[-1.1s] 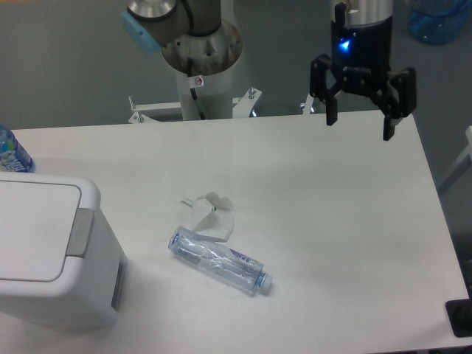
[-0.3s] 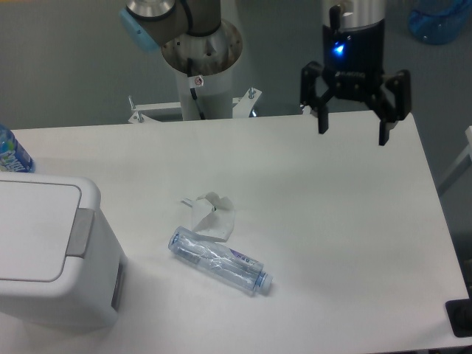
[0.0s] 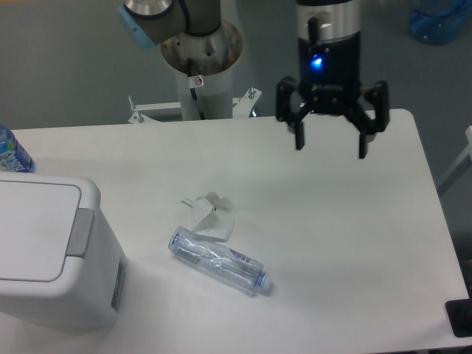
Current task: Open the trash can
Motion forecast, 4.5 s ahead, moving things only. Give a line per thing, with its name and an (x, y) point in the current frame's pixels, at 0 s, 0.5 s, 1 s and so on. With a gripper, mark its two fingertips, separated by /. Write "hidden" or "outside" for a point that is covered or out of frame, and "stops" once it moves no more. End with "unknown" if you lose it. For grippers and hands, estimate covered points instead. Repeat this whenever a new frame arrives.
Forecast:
white trash can lid: (35, 230) (35, 230) (35, 230) (35, 230) (35, 230) (35, 230) (35, 230) (35, 230) (28, 225) (17, 216)
gripper: (361, 153)/(303, 146) (290, 199)/(231, 194) (207, 224)/(146, 219) (172, 241)/(111, 238) (153, 244)/(93, 242) (141, 243)/(81, 239) stops

